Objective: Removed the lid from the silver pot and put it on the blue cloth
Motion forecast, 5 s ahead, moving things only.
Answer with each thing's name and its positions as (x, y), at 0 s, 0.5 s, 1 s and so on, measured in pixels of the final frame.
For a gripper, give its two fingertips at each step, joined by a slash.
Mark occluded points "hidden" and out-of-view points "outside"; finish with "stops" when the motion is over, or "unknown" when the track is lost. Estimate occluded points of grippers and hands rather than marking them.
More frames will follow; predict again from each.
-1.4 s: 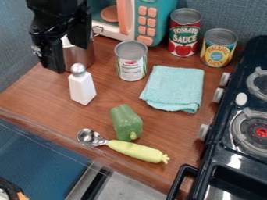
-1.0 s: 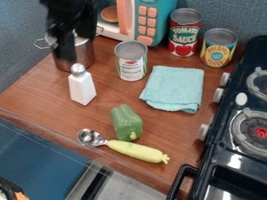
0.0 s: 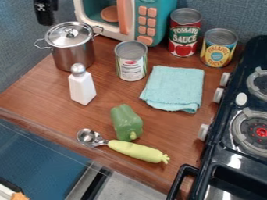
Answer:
silver pot lid: (69, 34) (69, 34) (69, 34) (69, 34) (69, 34) (68, 32) (67, 29) (66, 25) (72, 31) (93, 49) (114, 63)
black robot gripper: (46, 24)/(53, 9) (57, 27)/(61, 10) (64, 32)/(66, 15) (69, 37)/(69, 20) (72, 38)/(72, 26) (71, 34)/(71, 27) (69, 30)/(70, 23) (68, 25)/(68, 20) (73, 30)/(74, 26) (95, 50)/(96, 45) (116, 64)/(117, 59)

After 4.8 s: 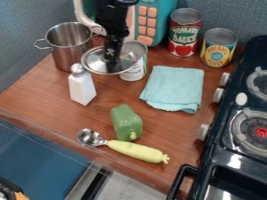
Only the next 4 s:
silver pot lid: (109, 60) (122, 68) (134, 69) (145, 64) (159, 64) (169, 67) (176, 72) (176, 78) (176, 85)
green bean can: (131, 61) (131, 61) (130, 62) (126, 64) stops
black robot gripper: (111, 61)/(112, 56) (124, 70)/(125, 65) (136, 72)/(137, 67) (147, 67)/(147, 62) (160, 68)/(161, 63) (171, 71)/(171, 66) (180, 75)/(178, 70) (179, 76)/(179, 67) (179, 78)/(180, 65)

